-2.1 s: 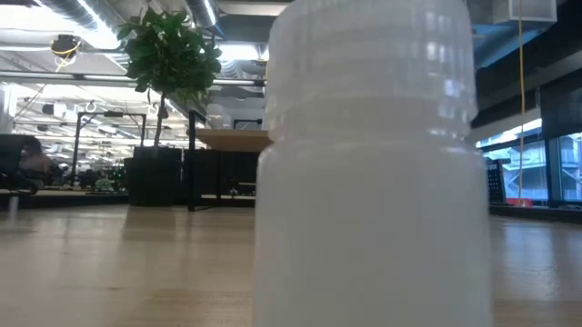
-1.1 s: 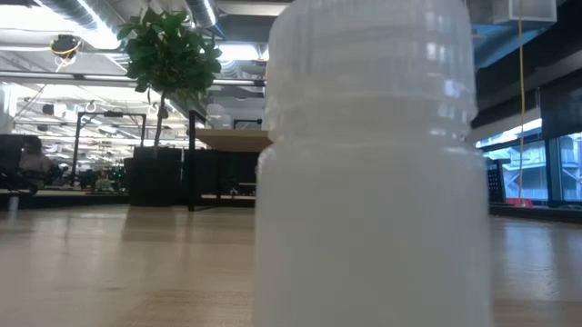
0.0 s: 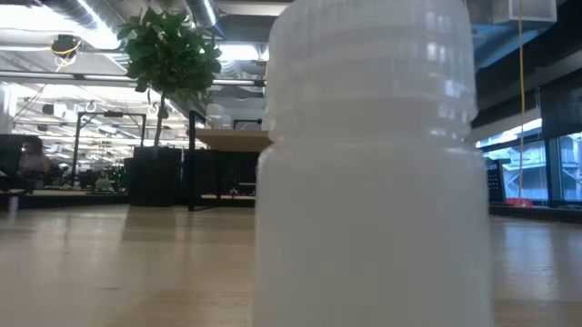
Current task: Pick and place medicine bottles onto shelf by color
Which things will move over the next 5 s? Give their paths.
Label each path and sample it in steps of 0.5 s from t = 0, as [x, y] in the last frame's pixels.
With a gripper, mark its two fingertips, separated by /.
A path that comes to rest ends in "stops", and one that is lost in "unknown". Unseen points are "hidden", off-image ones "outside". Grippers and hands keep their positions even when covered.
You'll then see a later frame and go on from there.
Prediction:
teal pill bottle with white cap: hidden [137, 130] [252, 136] [266, 161] [259, 174] [248, 179] [243, 180] [234, 186] [217, 200] [190, 209] [185, 212]
robot's left gripper: outside [138, 129]/[135, 124] [251, 137]/[252, 133] [276, 162]/[278, 160] [260, 177]/[260, 175] [251, 178]/[251, 177] [246, 179]/[246, 178] [234, 192]/[235, 191] [227, 198]/[229, 198] [228, 198]/[232, 197] [223, 168]/[227, 164]
robot's right gripper: outside outside/[378, 7] outside outside outside outside stops

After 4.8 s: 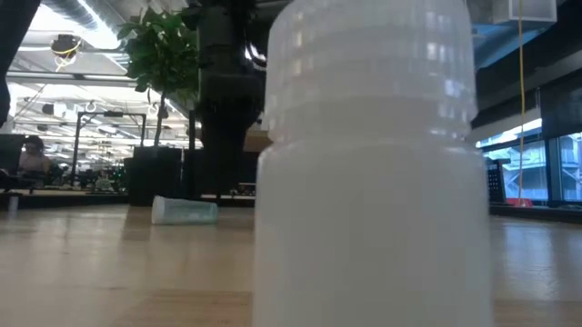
robot's left gripper: [228, 188]/[233, 186] [205, 136]/[209, 132] [160, 103]/[160, 96] [102, 68]/[106, 49] [79, 44]/[76, 11] [75, 43]/[71, 9] [69, 50]/[77, 24] stops
robot's right gripper: outside outside outside outside outside/[309, 7] [235, 99]/[226, 97] [181, 158]/[177, 150] [172, 189]/[168, 179] [177, 203]/[176, 193] [183, 211]/[183, 199] [188, 219]/[187, 207]

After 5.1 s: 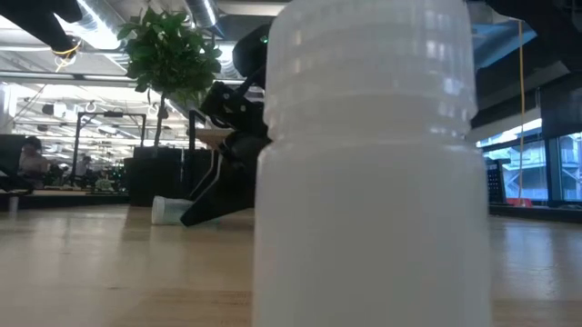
teal pill bottle with white cap: [185, 212] [184, 211] [173, 201] [224, 139] [223, 67] [194, 25] [195, 15] stops
robot's left gripper: [68, 50]/[79, 24] [67, 51]/[77, 25] [63, 52]/[72, 27] [65, 52]/[69, 28] [110, 37]/[111, 19] [162, 34]/[163, 27] [172, 32]/[175, 28] [191, 32]/[194, 31] [191, 34]/[192, 34] stops
robot's right gripper: [188, 219]/[188, 208] [188, 216]/[188, 212] [179, 206]/[180, 204] [227, 144]/[224, 145] [228, 70]/[225, 74] [202, 30]/[202, 35] [199, 17]/[198, 22] stops

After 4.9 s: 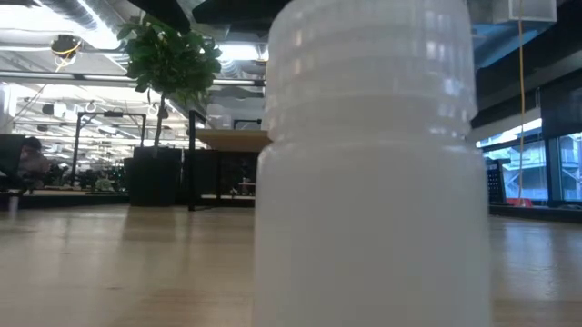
teal pill bottle with white cap: [194, 12] [192, 16] [200, 18] [215, 32] [236, 53] [248, 84] [240, 153] [237, 173] [214, 181] [191, 190] [185, 194]
robot's left gripper: [189, 31]/[189, 31] [185, 36]/[184, 35] [179, 58]/[177, 57] [217, 35]/[213, 30] [222, 70]/[218, 68] [241, 98]/[238, 96] [235, 157]/[229, 157] [229, 175]/[223, 176] [203, 173]/[198, 171] [170, 185]/[164, 184] [174, 194]/[167, 194]
robot's right gripper: [198, 15]/[197, 21] [203, 23]/[201, 35] outside/[283, 11] outside outside outside outside/[422, 6] stops

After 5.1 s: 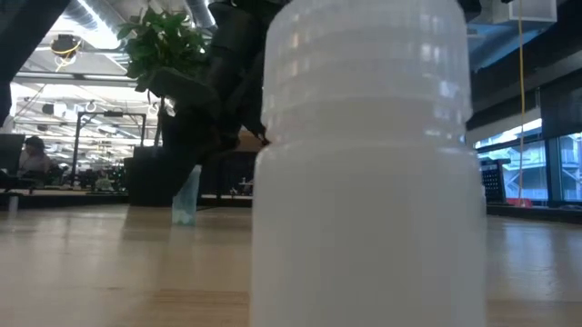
robot's left gripper: [177, 196]/[169, 195] [178, 194]/[162, 193] [190, 164]/[173, 161] [218, 89]/[208, 72] [175, 7]/outside outside outside outside outside outside outside
robot's right gripper: outside/[422, 5] outside/[422, 5] outside/[422, 5] outside/[422, 5] outside/[422, 4] outside [374, 1]/[358, 12] [285, 29]/[273, 36] [233, 79]/[226, 79] [222, 81]/[219, 81] [218, 76]/[217, 79]

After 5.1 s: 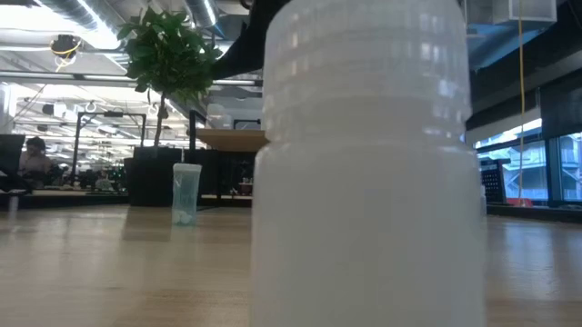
teal pill bottle with white cap: [185, 194] [185, 194] [185, 194] [185, 194] [185, 194] [185, 194] [185, 194] [187, 184] [211, 141] [238, 99] hidden
robot's right gripper: [216, 73]/[215, 76] [211, 71]/[202, 78] [198, 145]/[192, 143] [192, 163]/[188, 159] [191, 167]/[187, 164] [186, 174]/[183, 170] [184, 172]/[183, 170] [181, 168]/[182, 169] [209, 103]/[206, 109] [258, 69]/[256, 74] [315, 17]/[315, 22]

